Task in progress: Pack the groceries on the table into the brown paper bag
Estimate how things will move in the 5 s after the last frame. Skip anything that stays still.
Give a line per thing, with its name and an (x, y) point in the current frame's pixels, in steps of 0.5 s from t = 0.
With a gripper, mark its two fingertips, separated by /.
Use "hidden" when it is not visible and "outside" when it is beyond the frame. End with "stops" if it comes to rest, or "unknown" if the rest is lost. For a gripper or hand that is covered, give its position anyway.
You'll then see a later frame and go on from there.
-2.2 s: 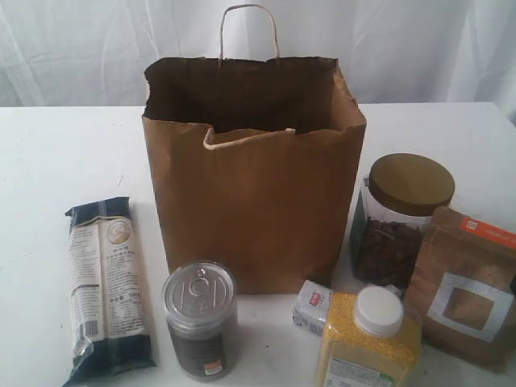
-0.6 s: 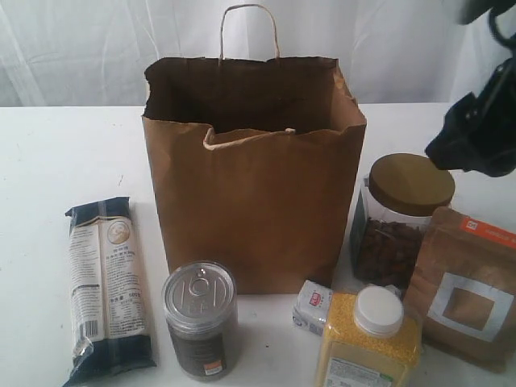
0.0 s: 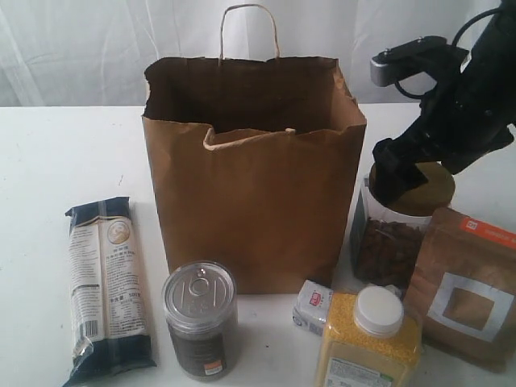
clear nut jar with gold lid: (399, 222) (399, 222) (398, 221) (409, 199) (431, 133) (425, 30) (342, 14) (298, 42) (286, 99) (269, 153) (263, 173)
robot's right gripper: (382, 197)/(445, 169) (379, 203)/(443, 175) (373, 209)/(435, 182) (381, 204)/(439, 178) (424, 124)/(501, 97) outside outside (275, 11)/outside (258, 92)/(323, 52) (249, 152)/(302, 112) (248, 172)/(298, 133)

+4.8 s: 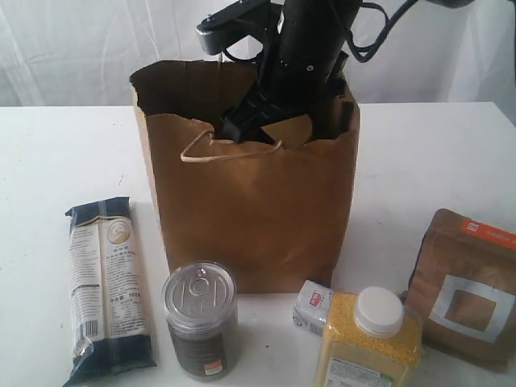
clear nut jar with gold lid: (264, 168) (261, 181) (271, 159) (273, 155) (274, 158) (274, 152) (274, 153) (275, 147) (264, 153) (267, 159) (270, 169)
robot's right gripper: (249, 164)/(300, 124) (247, 174)/(297, 136) (248, 153)/(303, 115) (245, 147)/(303, 112) (247, 150)/(306, 118) (244, 137)/(306, 103) (257, 162)/(315, 125) (250, 142)/(313, 107) (226, 149)/(290, 112) (252, 149)/(316, 111) (243, 166)/(307, 131)

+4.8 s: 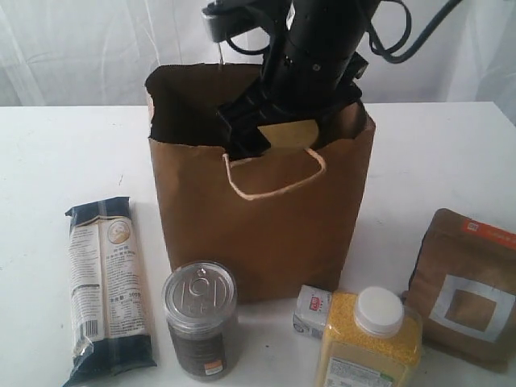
robot's left gripper: outside outside outside outside outside outside outside outside outside (219, 46)/(232, 53) (255, 74)/(258, 75)
robot's right gripper: (241, 163)/(306, 128) (237, 158)/(303, 122) (239, 148)/(308, 114) (238, 164)/(307, 130) (237, 172)/(305, 138) (233, 166)/(301, 133) (233, 166)/(301, 133) (237, 172)/(298, 130) (241, 177)/(300, 133) (243, 178)/(300, 133) (241, 168)/(300, 123)

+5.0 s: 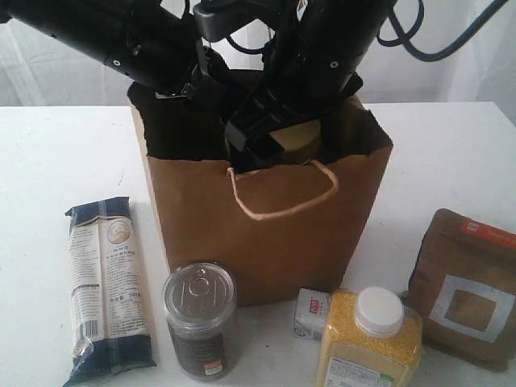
clear nut jar with gold lid: (269, 171) (265, 157) (260, 147) (266, 152) (256, 146) (268, 168) (266, 163) (265, 158) (259, 147) (252, 137) (256, 144)
robot's left gripper: (255, 74)/(258, 75) (266, 52)/(268, 53) (261, 17)/(263, 19) (269, 43)/(272, 44) (255, 21)/(257, 23) (262, 77)/(263, 78) (246, 70)/(248, 73) (241, 34)/(242, 37) (264, 52)/(266, 54) outside outside
robot's right gripper: (241, 168)/(300, 123) (234, 155)/(295, 111) (230, 147)/(290, 103) (238, 154)/(296, 108) (227, 148)/(289, 104) (245, 173)/(298, 122) (233, 176)/(279, 123) (239, 162)/(284, 103) (239, 144)/(282, 82) (228, 134)/(273, 73) (225, 127)/(271, 67)

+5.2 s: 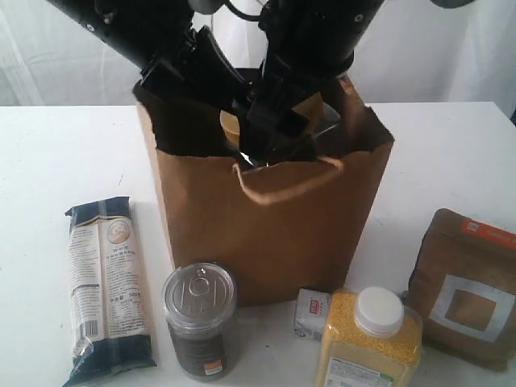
clear nut jar with gold lid: (270, 164) (244, 113) (264, 153) (244, 141) (234, 135) (214, 135) (250, 153) (255, 159) (254, 158) (238, 140) (264, 133)
robot's left gripper: (262, 80)/(263, 82) outside (240, 69)/(242, 72) (234, 42)/(236, 45) outside outside outside outside (249, 41)/(251, 45) (280, 57)/(281, 61) (202, 1)/(204, 6)
robot's right gripper: (247, 147)/(288, 85) (212, 106)/(260, 44) (241, 146)/(280, 84) (215, 141)/(258, 83) (201, 128)/(249, 73) (182, 126)/(233, 72) (210, 139)/(274, 97) (220, 145)/(282, 99) (215, 153)/(278, 106) (224, 150)/(288, 106) (222, 120)/(294, 75)

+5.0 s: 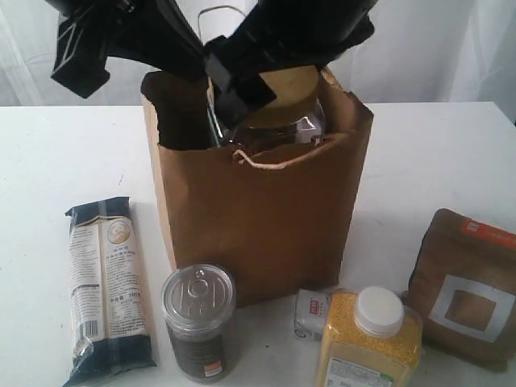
clear nut jar with gold lid: (264, 133) (256, 170) (260, 160) (252, 162) (235, 151) (250, 158) (252, 189) hidden hidden hidden hidden
robot's left gripper: (202, 1)/(204, 6) (190, 2)/(191, 7) outside/(192, 4) outside/(189, 2) (201, 5)/(203, 9) (226, 39)/(228, 43) (228, 70)/(230, 74) outside stops
robot's right gripper: (222, 120)/(294, 75) (228, 164)/(287, 114) (232, 145)/(292, 95) (218, 148)/(282, 102) (194, 139)/(262, 91) (207, 144)/(266, 91) (214, 162)/(274, 106) outside outside (462, 52)/(462, 52) (477, 78)/(477, 78)

